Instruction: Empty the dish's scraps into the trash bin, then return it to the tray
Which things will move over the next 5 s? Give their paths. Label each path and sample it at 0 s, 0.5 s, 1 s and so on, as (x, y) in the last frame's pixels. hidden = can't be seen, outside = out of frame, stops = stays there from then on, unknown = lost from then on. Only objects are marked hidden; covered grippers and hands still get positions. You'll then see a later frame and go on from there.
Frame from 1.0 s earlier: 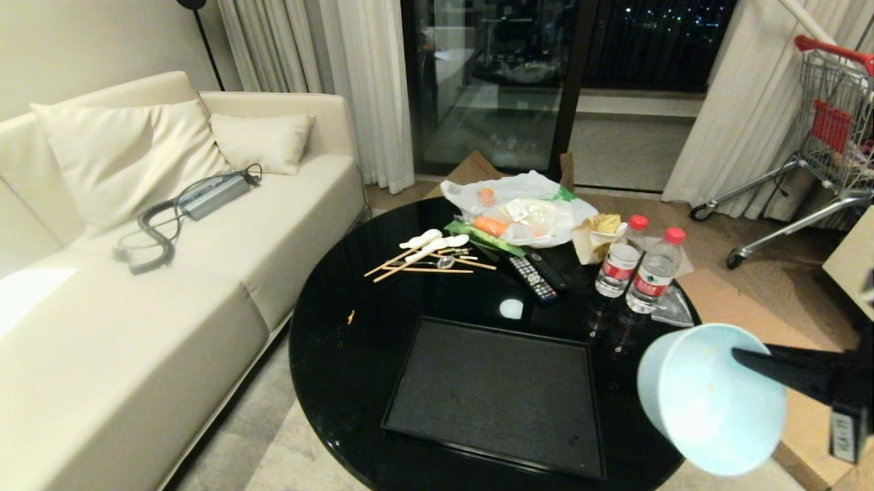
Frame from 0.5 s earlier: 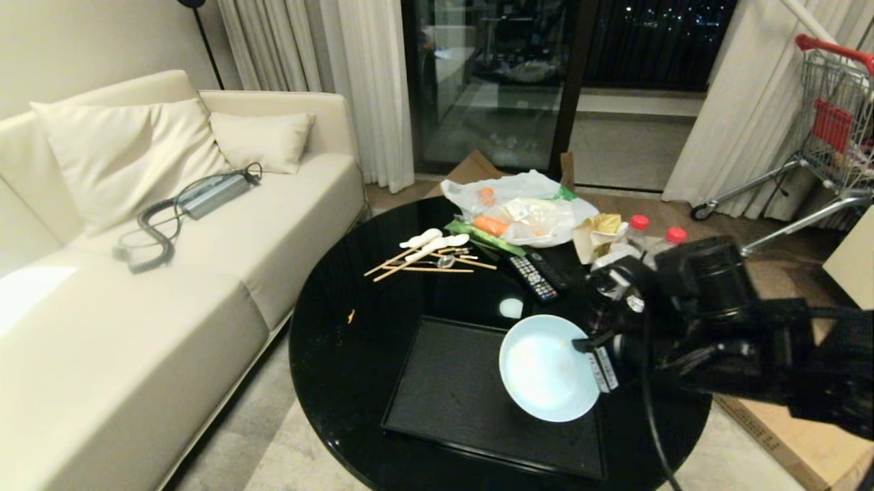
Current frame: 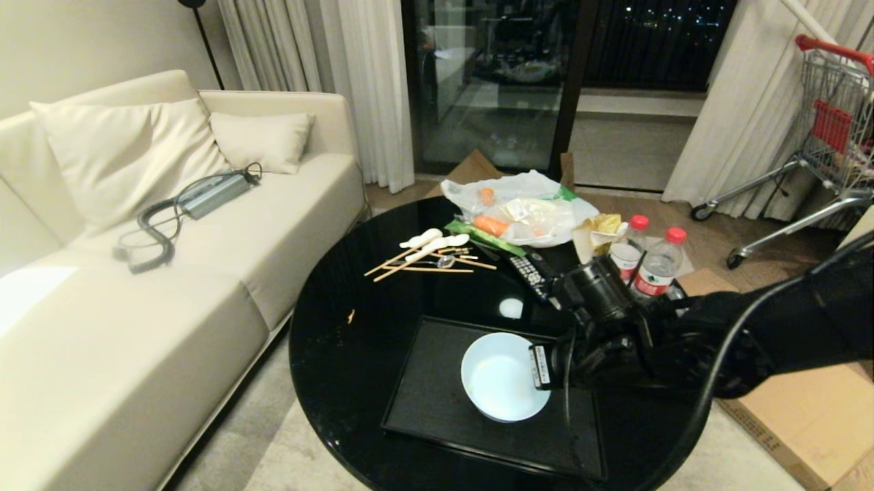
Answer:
light blue bowl: (507, 376) (484, 375) (479, 375) (484, 376) (486, 379) stops
robot's right gripper: (541, 369) (516, 372) (512, 377) (516, 375) (520, 378) (524, 369) (558, 344) (692, 347) (831, 355) (853, 371) outside

